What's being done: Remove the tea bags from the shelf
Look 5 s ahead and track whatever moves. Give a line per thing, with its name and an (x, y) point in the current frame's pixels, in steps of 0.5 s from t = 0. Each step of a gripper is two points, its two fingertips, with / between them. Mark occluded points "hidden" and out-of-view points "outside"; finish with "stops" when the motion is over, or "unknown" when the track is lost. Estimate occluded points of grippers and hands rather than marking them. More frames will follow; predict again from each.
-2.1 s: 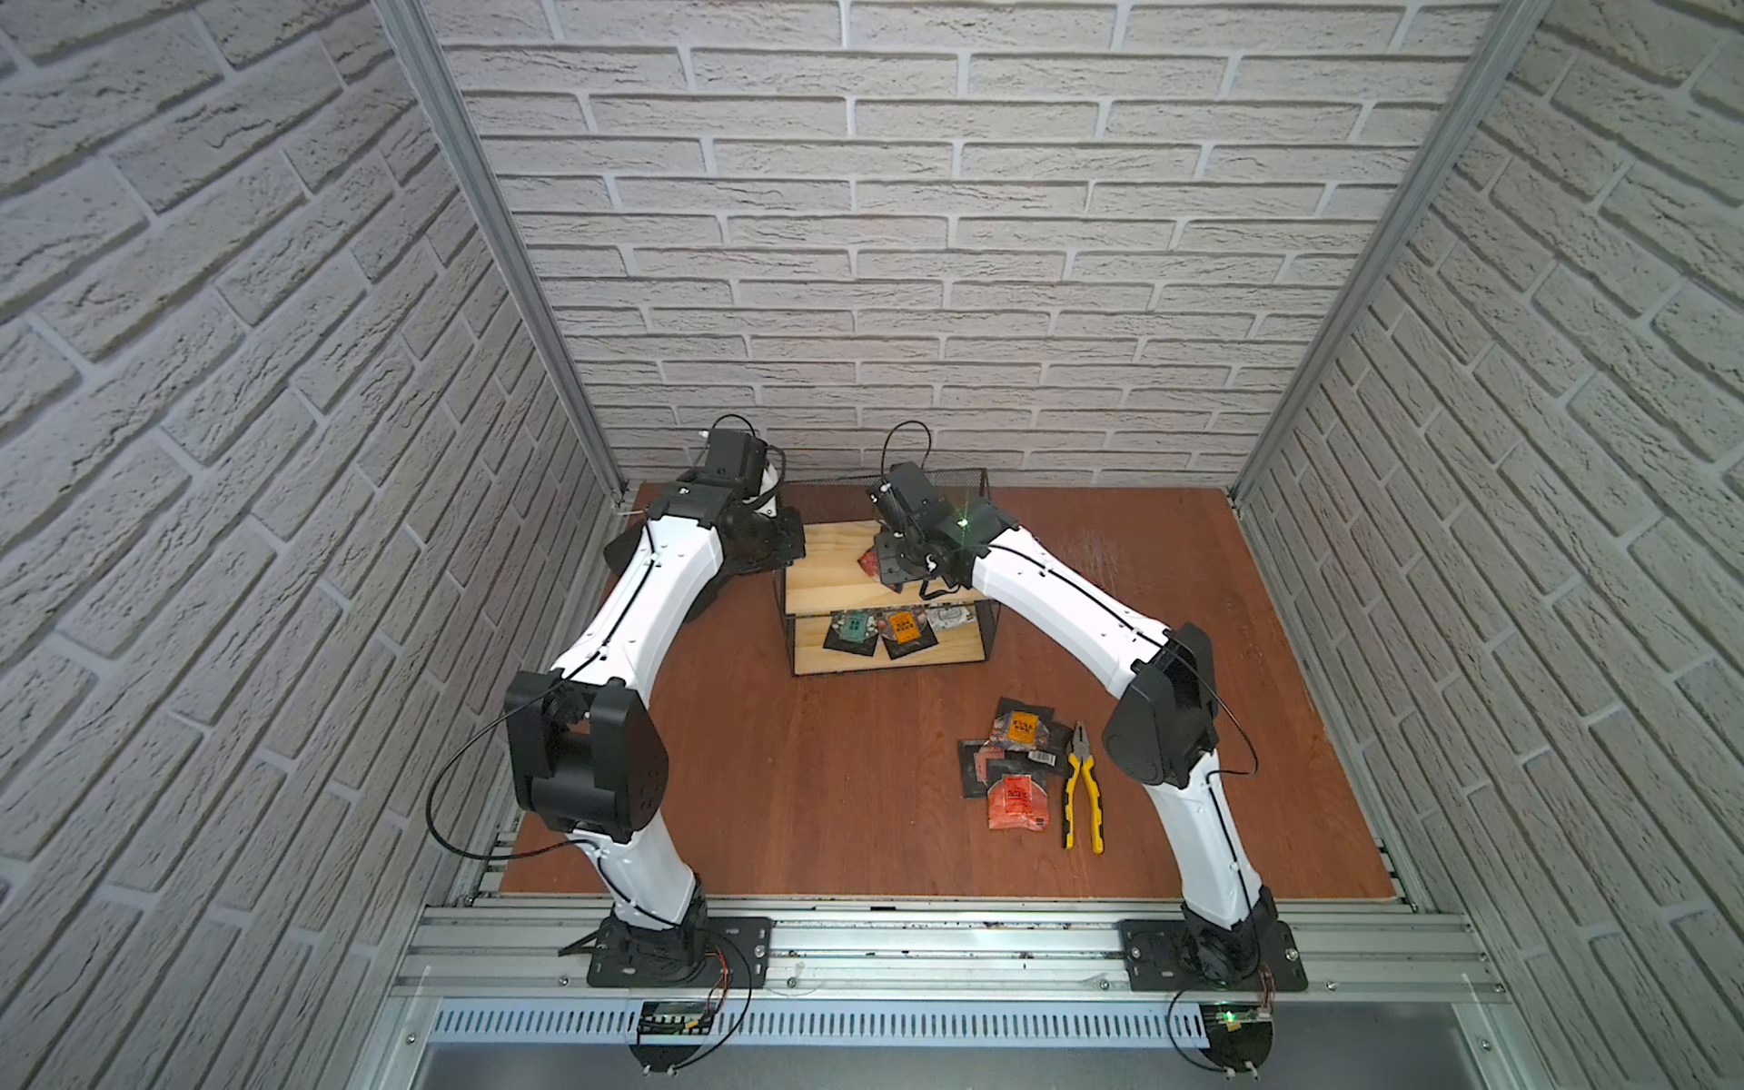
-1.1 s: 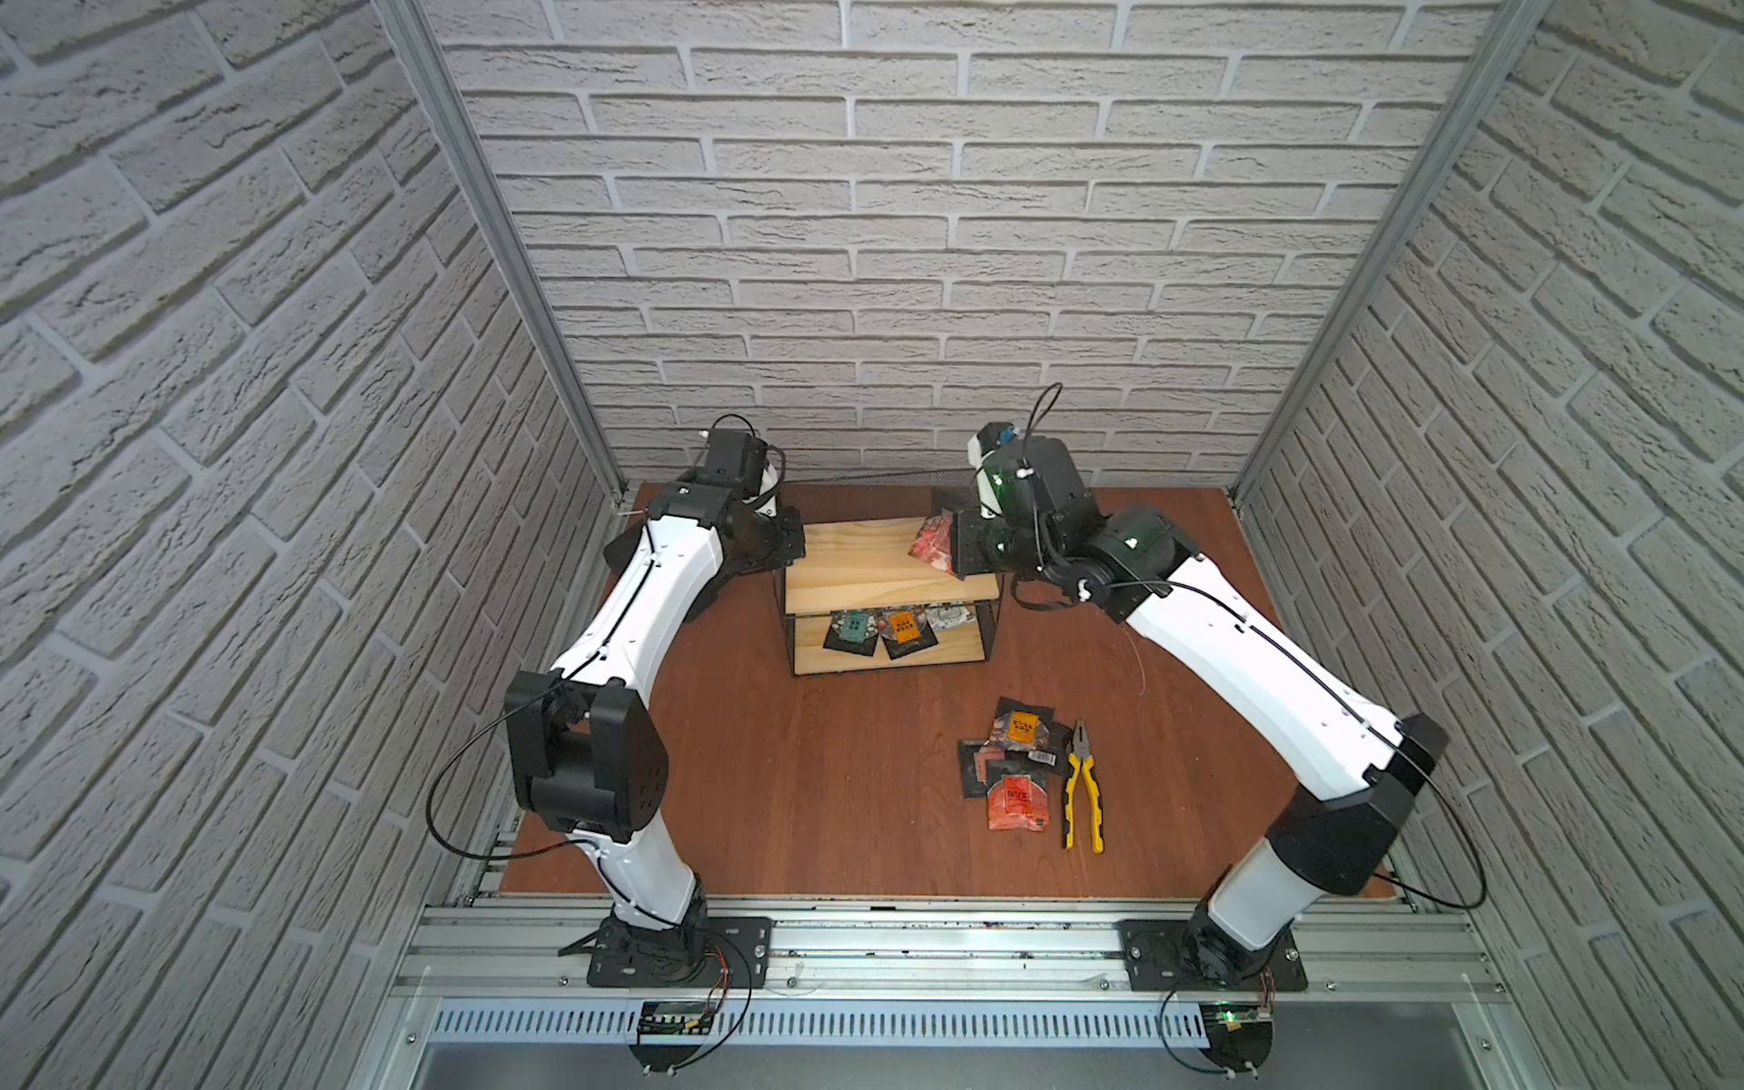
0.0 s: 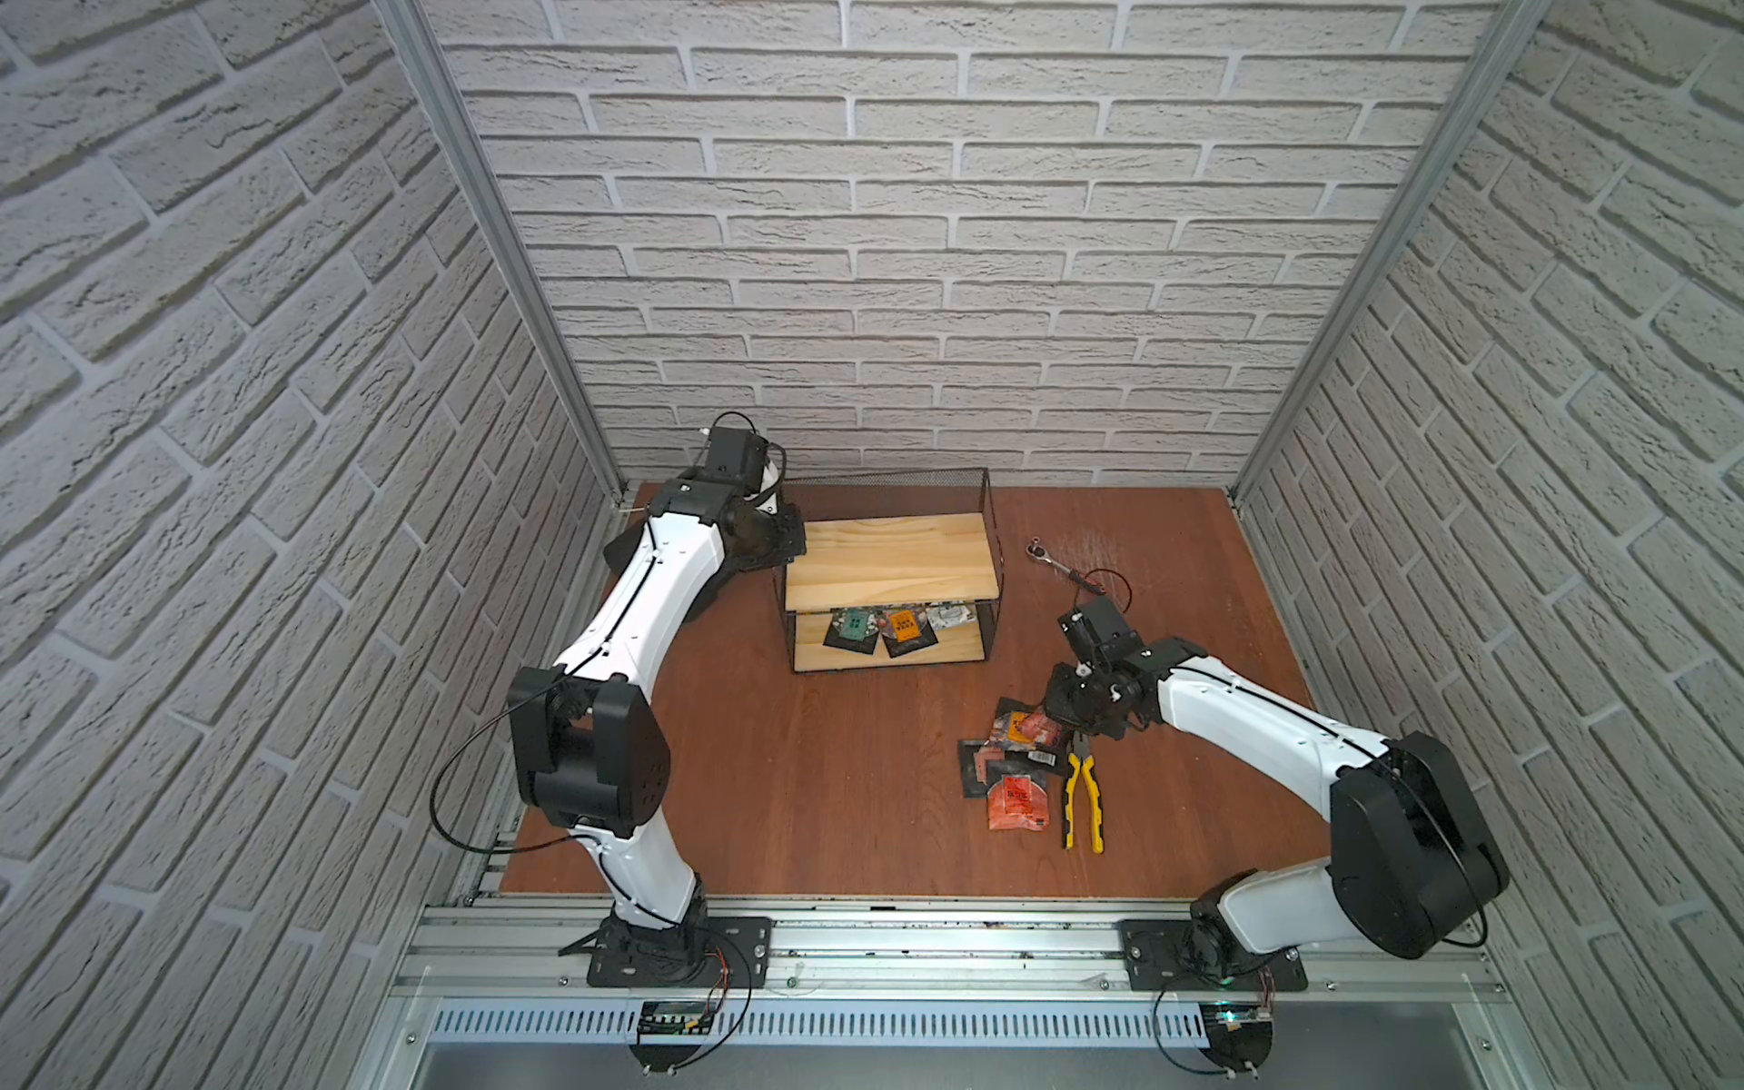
right gripper: (1049, 719)/(1046, 711) (1057, 717)/(1049, 693) (1044, 703)/(1035, 679) (949, 696)/(943, 676) (916, 675)/(919, 654) (902, 656)/(911, 640) stops

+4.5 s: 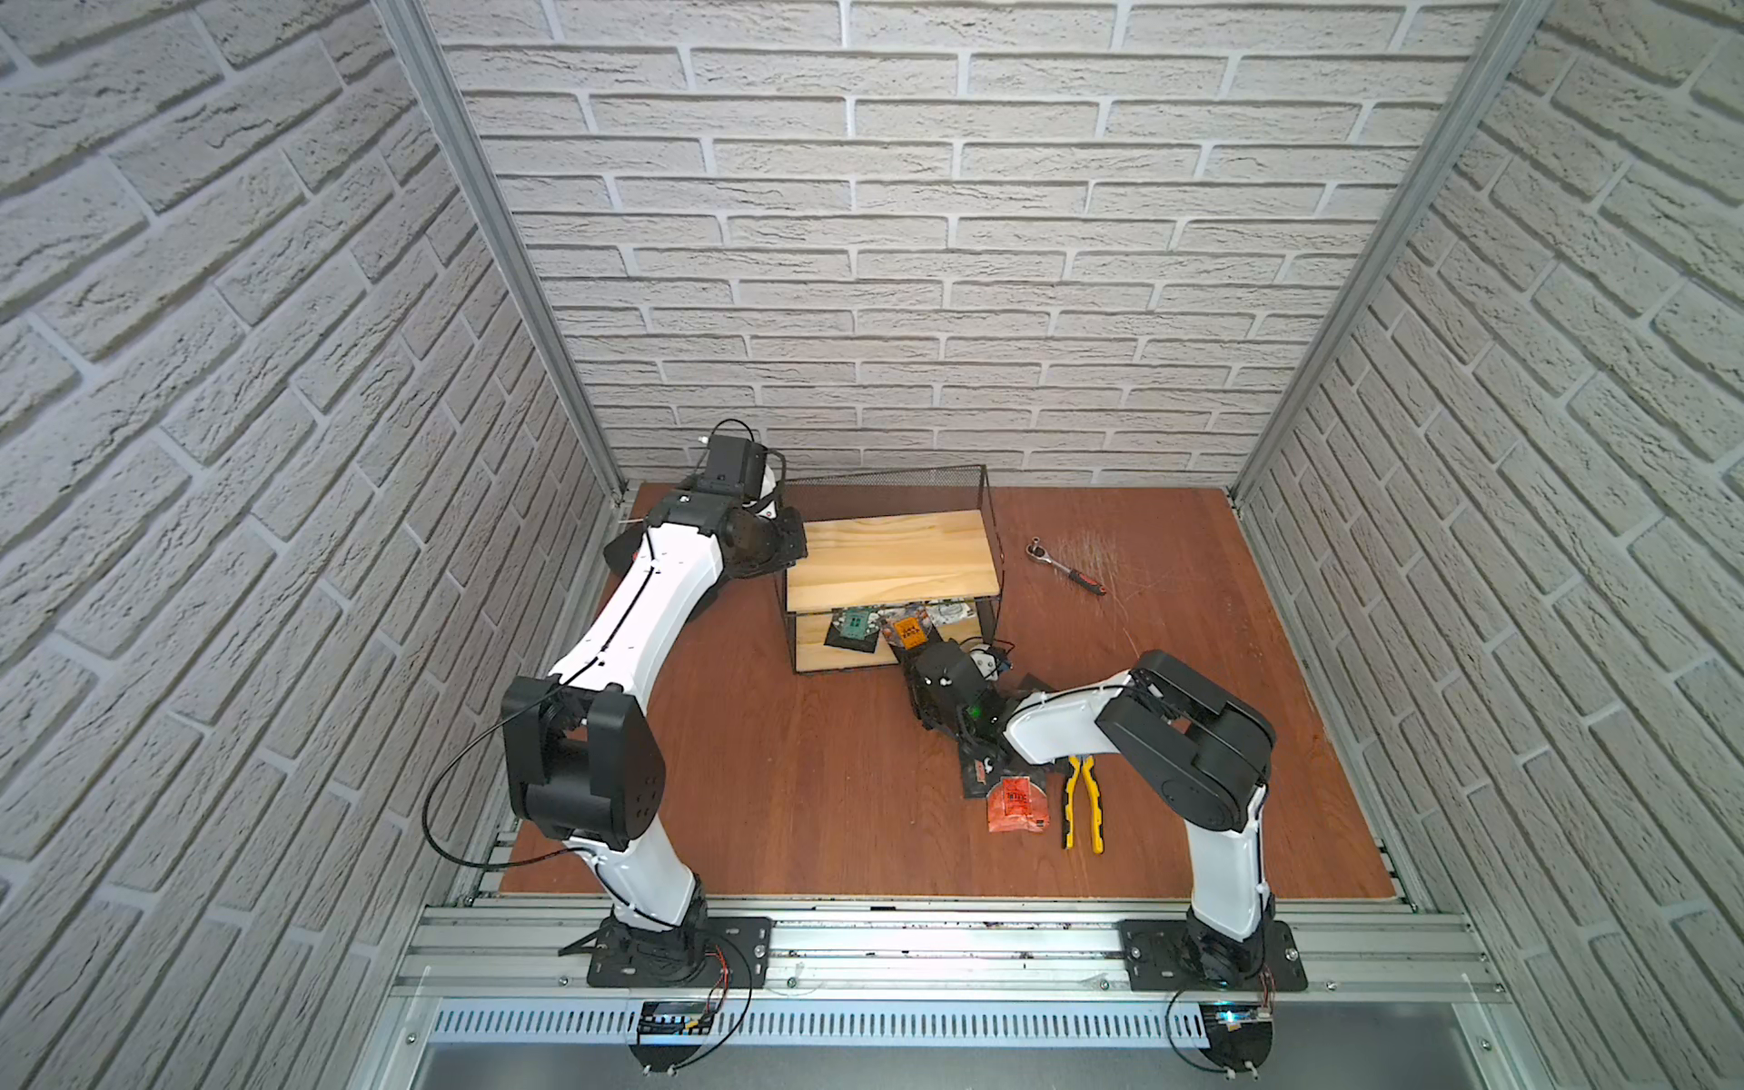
orange-label tea bag: (910, 635) (912, 634) (913, 632) (921, 616) (921, 676) (850, 735) (793, 783) stops
right gripper: (910, 654)/(921, 643) (910, 651)/(921, 642) (910, 649)/(921, 640) (921, 635)/(929, 629) (937, 698)/(943, 689) (872, 748)/(875, 738) (820, 788)/(820, 776) (818, 788)/(818, 774) (845, 760)/(850, 744) (872, 692)/(877, 676) (864, 659)/(877, 643)

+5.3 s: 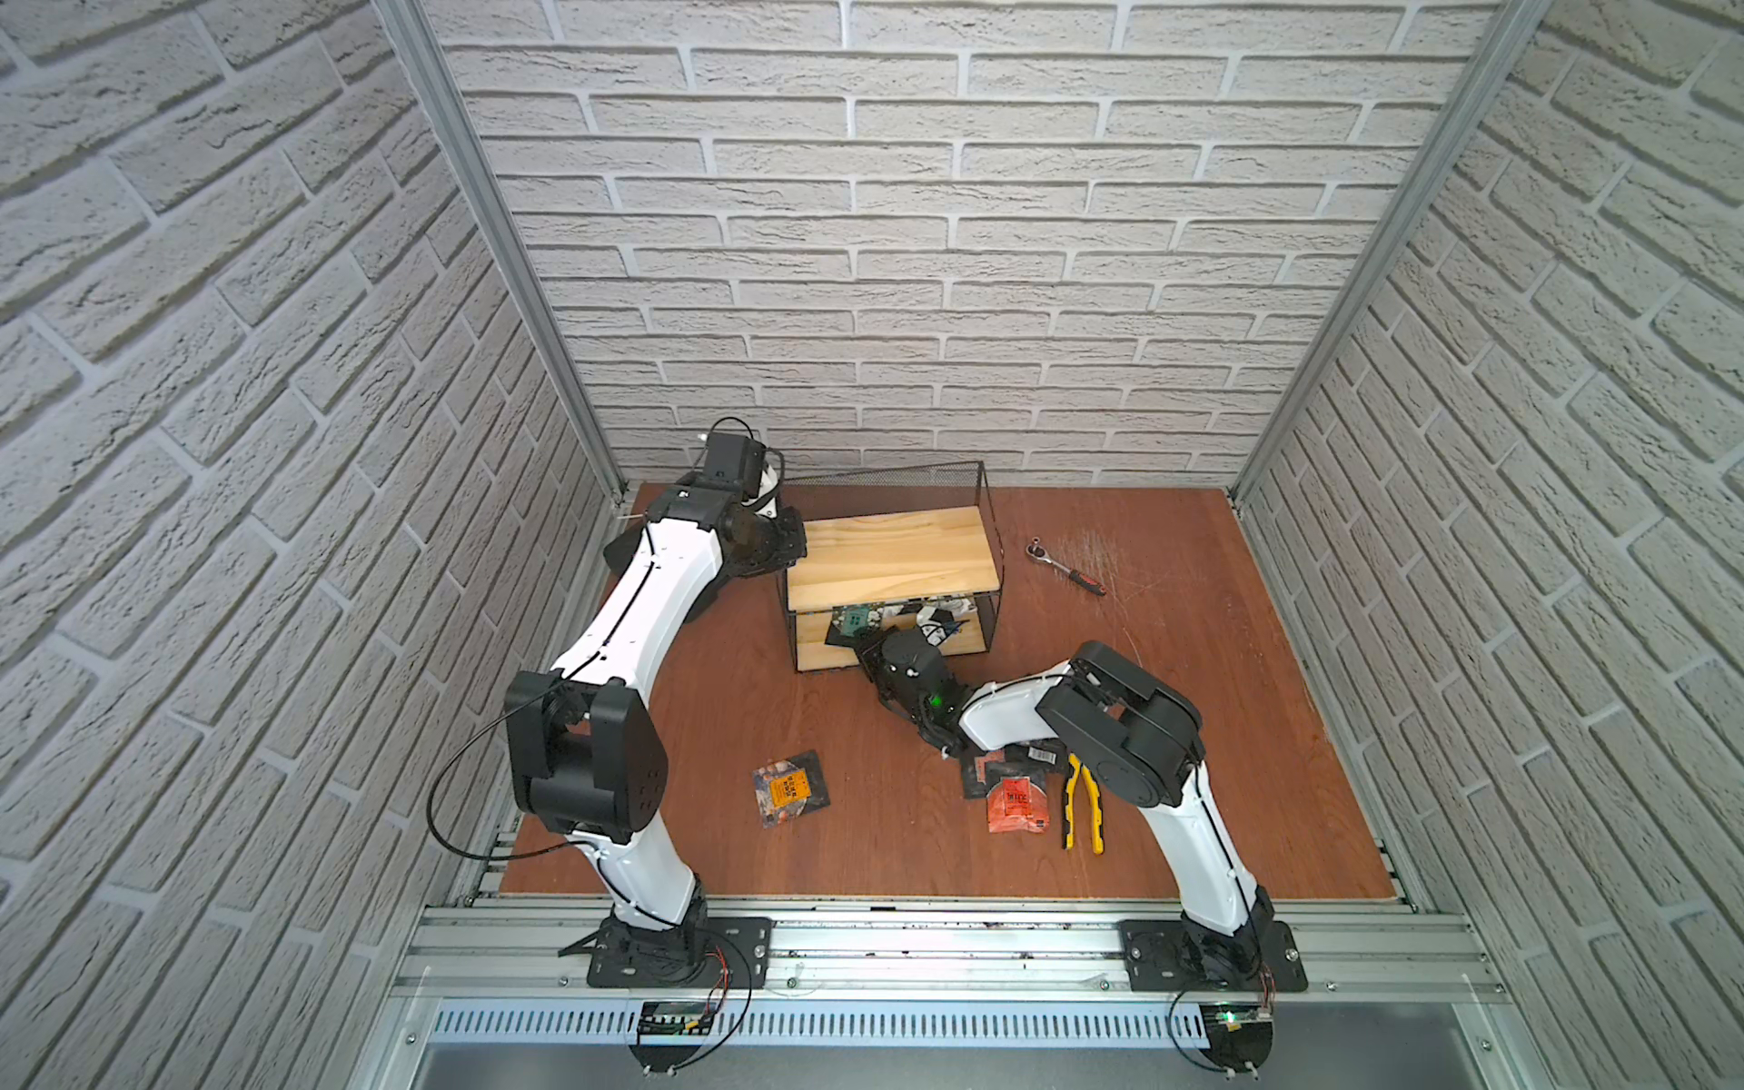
green-label tea bag: (853, 627) (853, 632) (856, 638) (858, 638) (858, 638) (858, 637) (856, 635) (864, 648) (856, 669) (809, 728) (780, 771)
right gripper: (856, 643)/(872, 629) (864, 657)/(877, 643) (869, 659)/(880, 649) (869, 659)/(880, 649) (867, 662)/(877, 651) (866, 661)/(877, 650) (864, 655)/(875, 647) (879, 661)/(886, 652) (874, 677)/(877, 669) (830, 731)/(831, 721) (803, 771)/(803, 760)

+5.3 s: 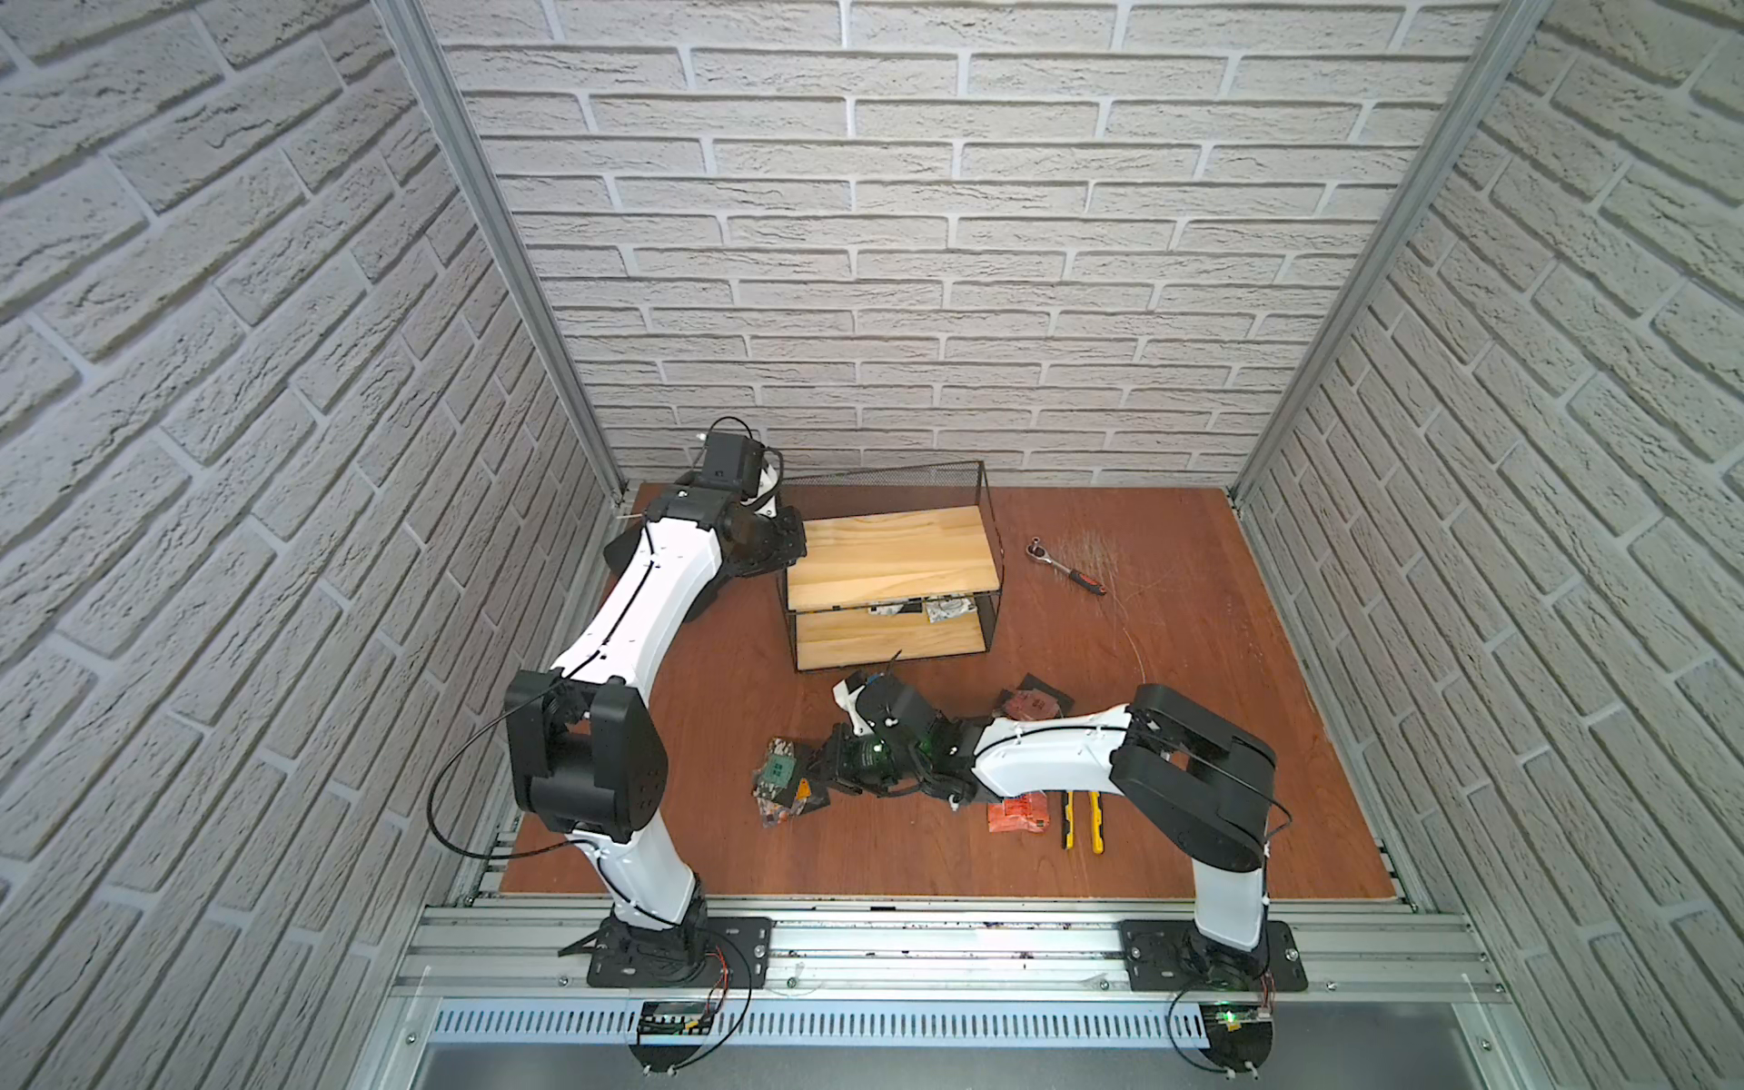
right gripper: (809, 774)/(809, 763) (820, 774)/(823, 755) (837, 768)/(842, 749) (847, 722)/(855, 704) (857, 676)/(867, 659) (867, 629)/(880, 613) (874, 619)/(890, 605) (873, 621)/(888, 605) (875, 622)/(888, 611) (877, 636)/(891, 625) (886, 627)/(901, 614)

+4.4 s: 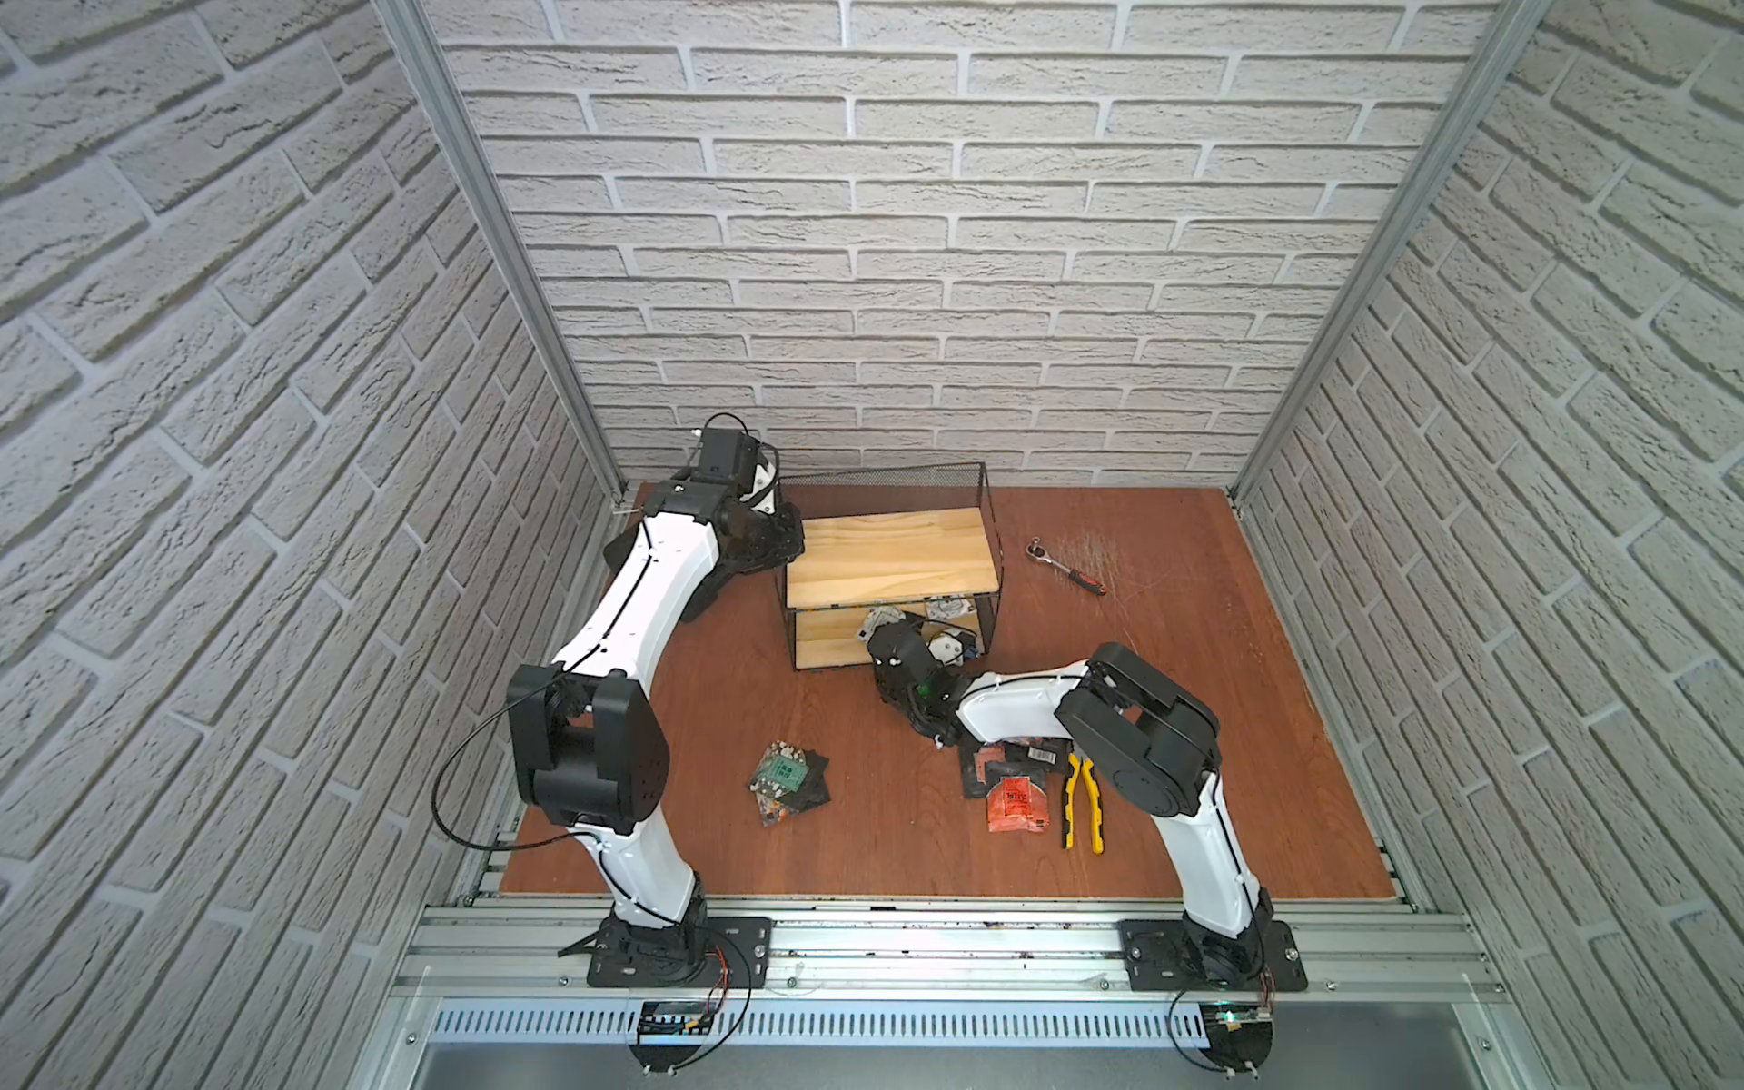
white-label tea bag: (886, 624) (884, 627) (883, 629) (882, 631) (881, 635) (882, 637) (881, 634) (884, 634) (872, 654) (839, 696) (805, 738)
right gripper: (875, 638)/(888, 627) (884, 629)/(899, 616) (887, 625)/(904, 611) (871, 637)/(890, 624) (875, 639)/(892, 628) (897, 654)/(906, 643) (891, 654)/(902, 643) (893, 654)/(904, 643) (886, 667)/(895, 657) (858, 701)/(864, 690) (831, 735)/(833, 724)

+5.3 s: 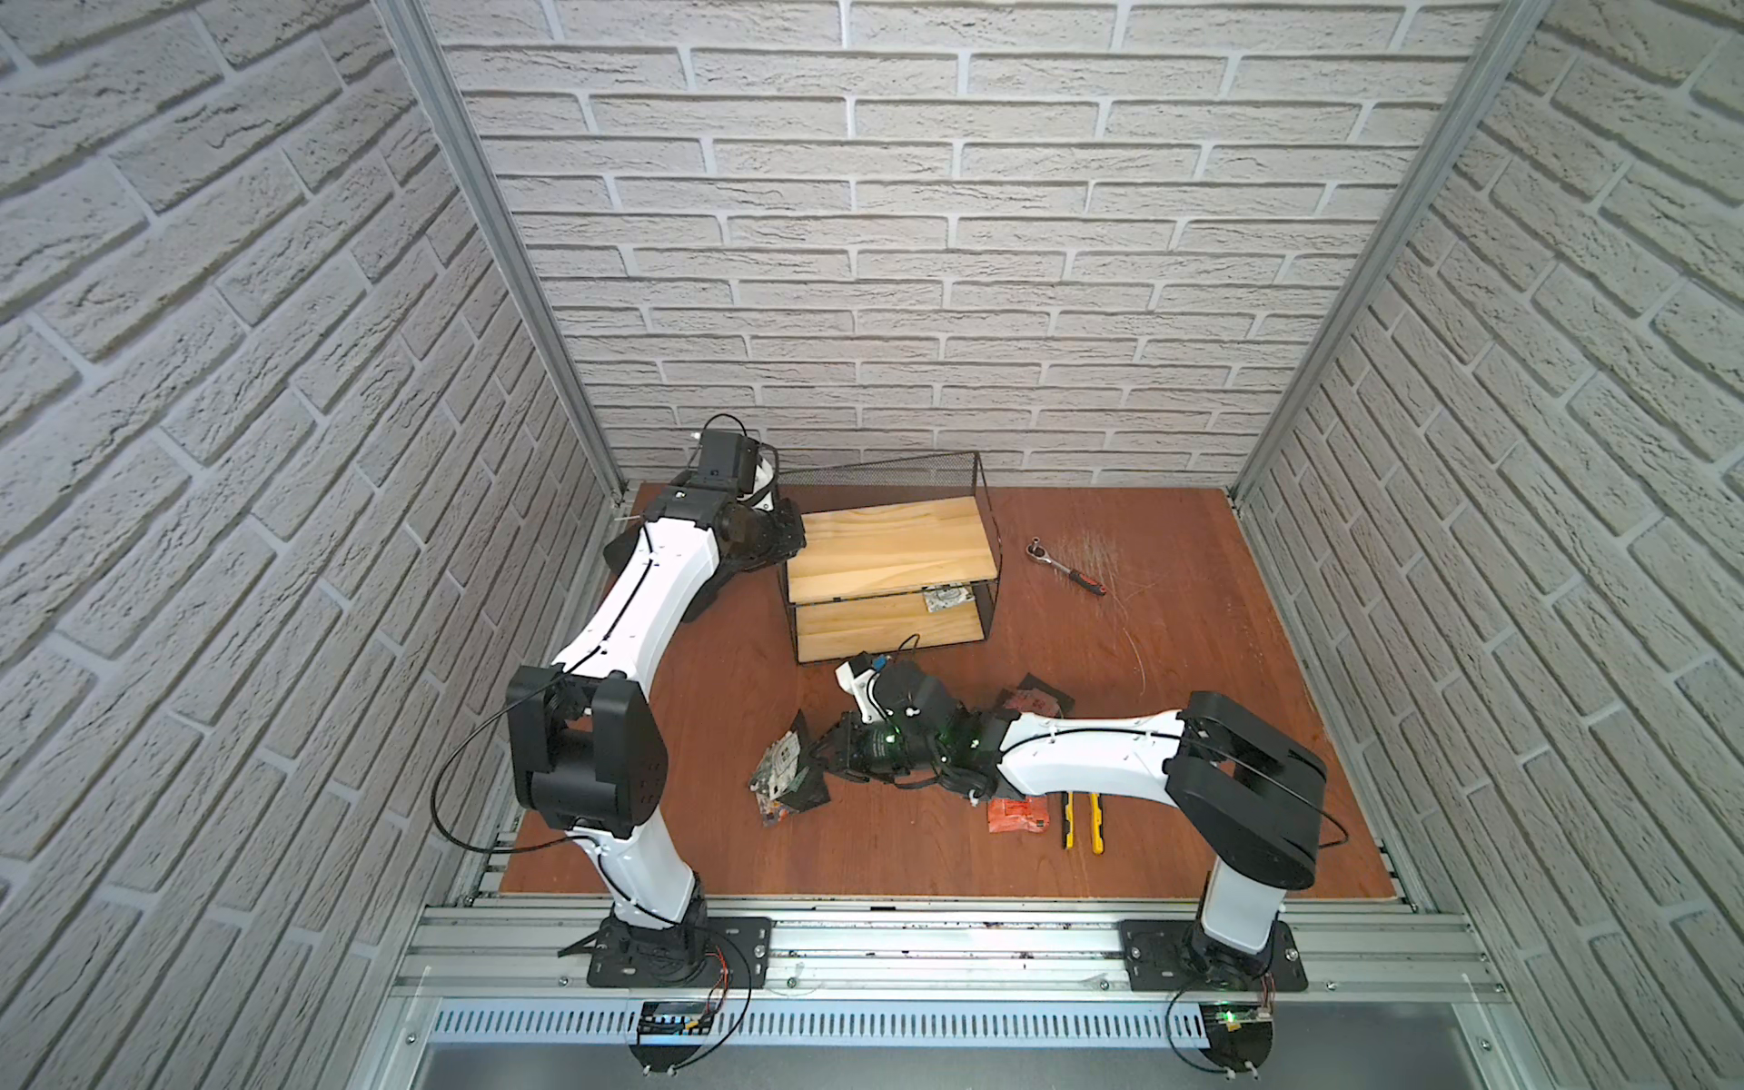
right gripper: (815, 755)/(815, 744) (828, 765)/(834, 749) (881, 747)/(888, 729) (941, 683)/(948, 667) (928, 638)/(941, 621) (927, 631)/(941, 615) (925, 625)/(942, 609) (922, 619)/(940, 604) (916, 614)/(933, 602) (925, 619)/(940, 609) (936, 625)/(948, 617)

